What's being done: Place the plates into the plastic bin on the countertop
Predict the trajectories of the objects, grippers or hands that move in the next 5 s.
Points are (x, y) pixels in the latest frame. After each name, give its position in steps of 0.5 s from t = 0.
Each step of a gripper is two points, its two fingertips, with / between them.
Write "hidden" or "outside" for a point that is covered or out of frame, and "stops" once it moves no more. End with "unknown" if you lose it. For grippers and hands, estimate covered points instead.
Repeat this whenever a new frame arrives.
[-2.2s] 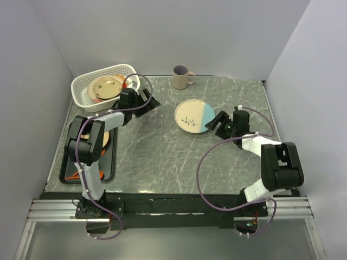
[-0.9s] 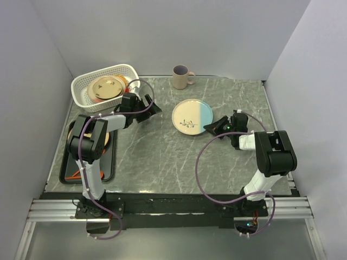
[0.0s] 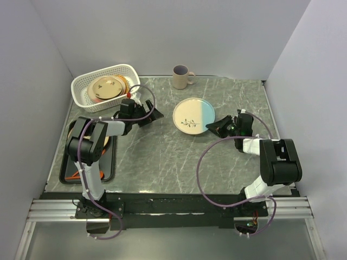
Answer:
cream and blue plate: (194, 116) (193, 115) (190, 117) (187, 117) (185, 118) (186, 120) (177, 122) (164, 116) (152, 106) (133, 94) (123, 88)
robot's left gripper: (152, 121)/(163, 116) (157, 116)/(167, 112) (168, 118)/(175, 116) (174, 116)/(174, 115) (173, 116)/(174, 116) (174, 117)/(174, 117) (167, 120)/(168, 120) (152, 115)/(153, 114) (141, 107)/(141, 106) (120, 96)/(121, 95) (111, 92)/(111, 91)
robot's right gripper: (207, 125)/(208, 126) (207, 124)/(208, 125) (205, 125)/(206, 126) (200, 128)/(201, 129) (199, 128)/(200, 129) (195, 126)/(200, 133) (194, 122)/(201, 130) (194, 116)/(200, 123) (194, 119)/(202, 126) (194, 121)/(202, 127) (194, 122)/(203, 128)

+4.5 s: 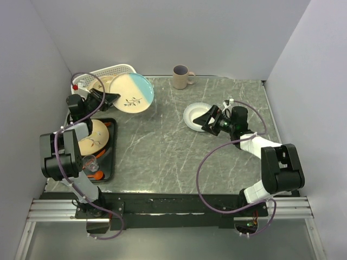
cream and blue plate: (131, 93) (122, 88) (114, 88) (110, 86) (106, 85) stops
robot's left gripper: (119, 96)/(119, 95) (110, 92)/(110, 91) (102, 93)/(103, 92) (100, 93)/(100, 91) (95, 90)/(96, 88) (94, 90)/(94, 88) (95, 92)/(95, 90) (92, 92)/(93, 82) (83, 96)/(86, 82) (82, 88)/(87, 74) (117, 96)/(126, 86)
robot's right gripper: (194, 120)/(201, 127) (194, 122)/(203, 128) (194, 123)/(203, 129) (194, 124)/(203, 130) (194, 124)/(203, 130) (194, 126)/(203, 132) (194, 125)/(203, 132) (194, 125)/(204, 131) (194, 125)/(204, 131) (195, 125)/(204, 131) (200, 121)/(210, 127)

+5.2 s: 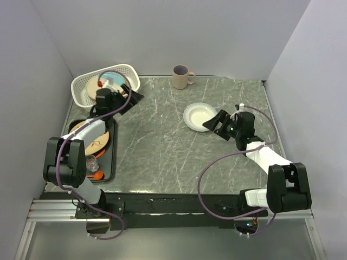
white fluted plate: (201, 117) (201, 117) (201, 117) (201, 117) (200, 117) (199, 117) (199, 119) (192, 119) (184, 120) (179, 124) (179, 125)
robot's left gripper: (132, 105)/(143, 96) (156, 118)/(167, 113) (156, 123)/(167, 117) (155, 122)/(167, 117) (155, 124)/(166, 118) (154, 121)/(165, 117) (155, 122)/(166, 117) (156, 124)/(166, 120) (161, 129)/(171, 124) (167, 125)/(168, 124) (168, 124)/(169, 124)
robot's right gripper: (204, 124)/(214, 131) (209, 127)/(218, 136) (209, 125)/(215, 134) (208, 123)/(213, 131) (209, 124)/(213, 129) (207, 123)/(207, 123) (207, 124)/(207, 125) (201, 124)/(201, 125) (193, 125)/(194, 125) (189, 129)/(189, 129) (188, 128)/(190, 130)

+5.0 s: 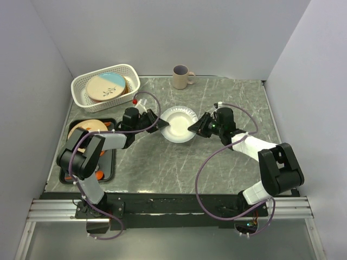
white fluted plate: (179, 125) (177, 127) (174, 125) (158, 112) (139, 96) (125, 93) (118, 91) (112, 88) (106, 86) stops
robot's left gripper: (167, 124)/(169, 124) (166, 127)/(167, 126) (165, 126)/(166, 126) (146, 114)/(147, 113) (126, 98)/(127, 97) (113, 97)/(114, 96) (106, 96)/(107, 95) (102, 96)/(102, 94) (96, 93)/(96, 91) stops
robot's right gripper: (188, 128)/(190, 130) (181, 124)/(190, 131) (183, 125)/(193, 131) (183, 125)/(193, 131) (175, 132)/(186, 137) stops

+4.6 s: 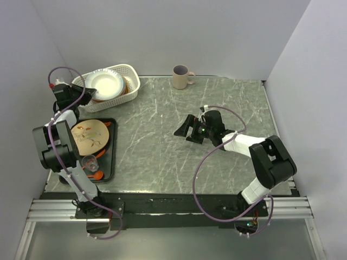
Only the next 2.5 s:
robot's left gripper: (94, 91)/(95, 89) (95, 92)/(96, 91) (93, 92)/(96, 81) (89, 94)/(94, 81) (84, 98)/(91, 84) (105, 98)/(118, 88)
robot's right gripper: (175, 133)/(186, 138) (175, 134)/(186, 140) (175, 135)/(186, 140) (175, 135)/(186, 140) (175, 135)/(186, 140) (180, 133)/(193, 137)

